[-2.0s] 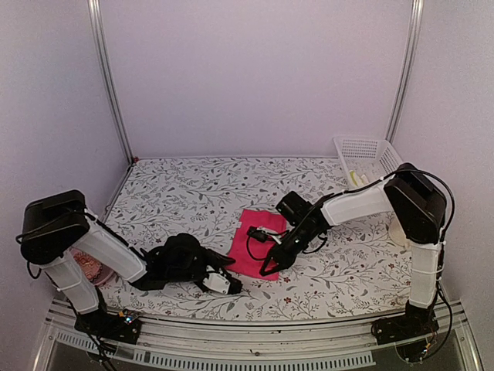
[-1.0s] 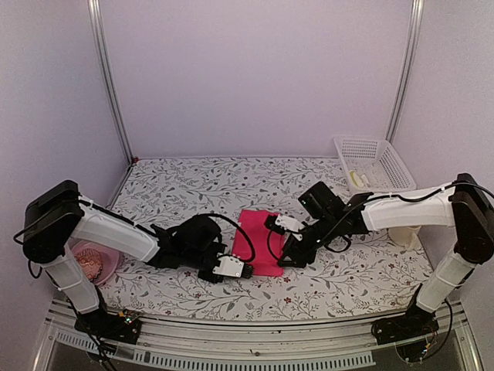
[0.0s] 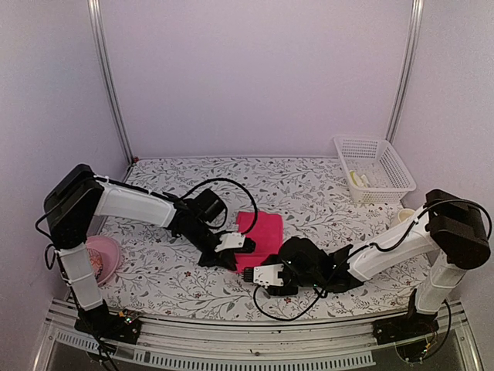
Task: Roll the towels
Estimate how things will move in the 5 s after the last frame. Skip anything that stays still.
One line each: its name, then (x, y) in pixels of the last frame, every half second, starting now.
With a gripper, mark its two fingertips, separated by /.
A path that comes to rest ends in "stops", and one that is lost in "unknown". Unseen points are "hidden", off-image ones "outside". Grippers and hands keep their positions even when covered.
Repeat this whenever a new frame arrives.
pink towel: (259, 243) (258, 243) (257, 243) (253, 246) (251, 249) (253, 251) (254, 250) stops
robot's left gripper: (235, 268)/(235, 269) (234, 268)/(234, 269) (232, 258)/(229, 269) (212, 247)/(210, 269) (219, 254)/(216, 276) (226, 260)/(222, 280) (230, 264)/(229, 270) (236, 268)/(235, 270) stops
robot's right gripper: (262, 284)/(263, 264) (261, 277)/(263, 260) (258, 270)/(258, 267) (250, 273)/(251, 271) (253, 272)/(254, 270) (255, 271)/(256, 270) (256, 270)/(257, 269) (262, 267)/(266, 260) (275, 280)/(279, 260) (266, 285)/(268, 261) (260, 288)/(262, 265)

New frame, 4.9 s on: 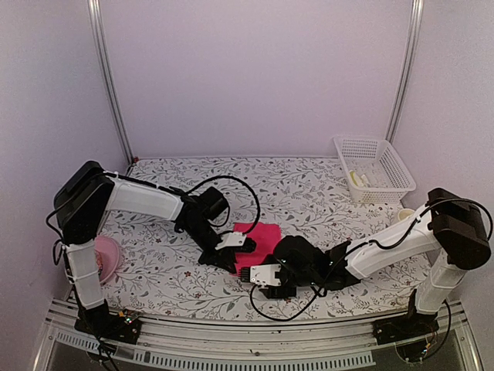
robot's left gripper: (235, 270)/(234, 271) (235, 268)/(234, 271) (231, 258)/(227, 272) (215, 243)/(213, 263) (218, 262)/(215, 281) (229, 261)/(225, 279) (235, 260)/(233, 269) (241, 264)/(240, 266) (240, 265)/(239, 267) (240, 263)/(239, 265) (239, 262)/(239, 263)
robot's right gripper: (260, 289)/(261, 266) (260, 278)/(262, 262) (256, 270)/(258, 263) (253, 273)/(254, 267) (254, 269)/(256, 266) (254, 267)/(256, 264) (254, 266)/(256, 263) (262, 264)/(266, 256) (277, 277)/(280, 258) (268, 284)/(271, 262) (263, 273)/(265, 256)

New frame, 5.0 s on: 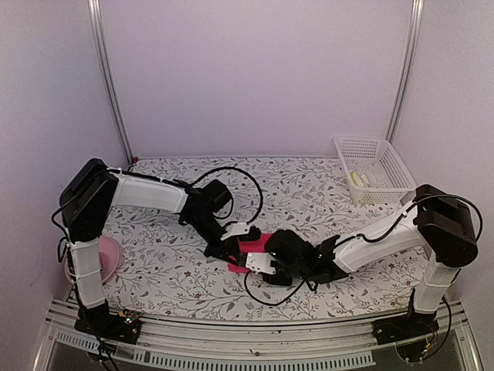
pink towel: (254, 254) (251, 253) (246, 256) (242, 259) (243, 258) (243, 258) (242, 258) (245, 256) (248, 255) stops
robot's left gripper: (239, 262)/(239, 263) (232, 246)/(230, 263) (217, 234)/(216, 259) (221, 250)/(216, 278) (228, 253)/(224, 278) (230, 259)/(227, 274) (231, 261)/(230, 267) (232, 258)/(231, 262) (235, 257)/(233, 261) (237, 254)/(235, 258) (237, 253)/(236, 257)
robot's right gripper: (263, 272)/(265, 256) (258, 266)/(260, 258) (249, 273)/(251, 266) (246, 272)/(249, 266) (247, 270)/(250, 266) (248, 269)/(250, 265) (248, 271)/(251, 266) (248, 272)/(258, 257) (259, 254)/(273, 242) (256, 242)/(269, 233) (255, 251)/(264, 245)

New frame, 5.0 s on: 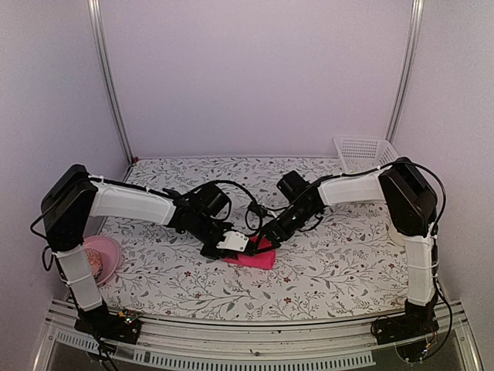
pink towel: (250, 253) (250, 251) (250, 251) (252, 250) (291, 203) (336, 180) (381, 159) (381, 166) (376, 173) (375, 177) (376, 180)
robot's left gripper: (237, 253)/(236, 257) (239, 249)/(237, 253) (239, 248)/(237, 253) (239, 237)/(235, 252) (219, 194)/(219, 226) (193, 213)/(195, 241) (191, 217)/(194, 246) stops
robot's right gripper: (254, 251)/(264, 245) (253, 250)/(261, 247) (255, 249)/(258, 248) (257, 248)/(259, 248) (286, 220)/(286, 220) (349, 162)/(349, 162) (386, 158)/(387, 159) (386, 163)/(388, 164) (380, 174)/(382, 174) (379, 177)/(380, 178) (378, 185)/(383, 188)

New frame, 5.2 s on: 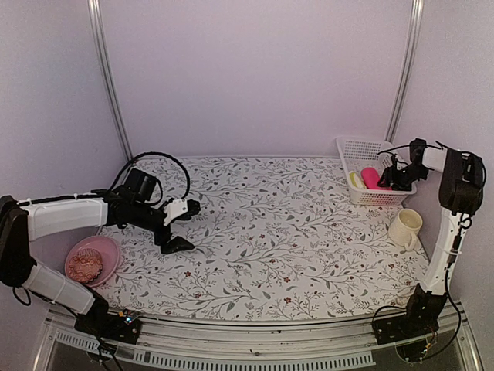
robot's right gripper: (379, 184)/(390, 189) (381, 181)/(398, 183) (365, 165)/(383, 162) (370, 178)/(384, 174) (367, 183)/(381, 178) (369, 186)/(382, 181) (373, 187)/(383, 183) (376, 186)/(383, 185) (375, 182)/(380, 183) (373, 183)/(379, 184) (372, 183)/(385, 185)

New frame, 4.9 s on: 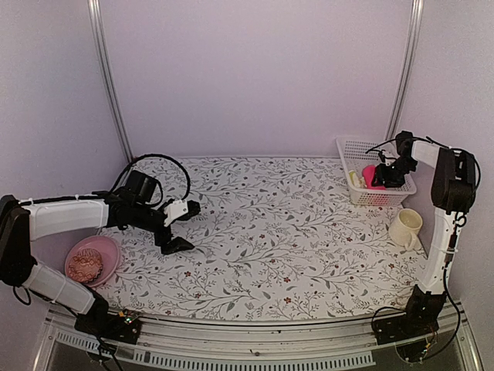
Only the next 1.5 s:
robot's left gripper: (188, 219)/(193, 247) (188, 219)/(193, 247) (157, 187)/(171, 208) (121, 189)/(142, 205)
robot's right gripper: (373, 184)/(384, 185) (369, 171)/(390, 173) (351, 166)/(374, 162) (349, 199)/(371, 191)

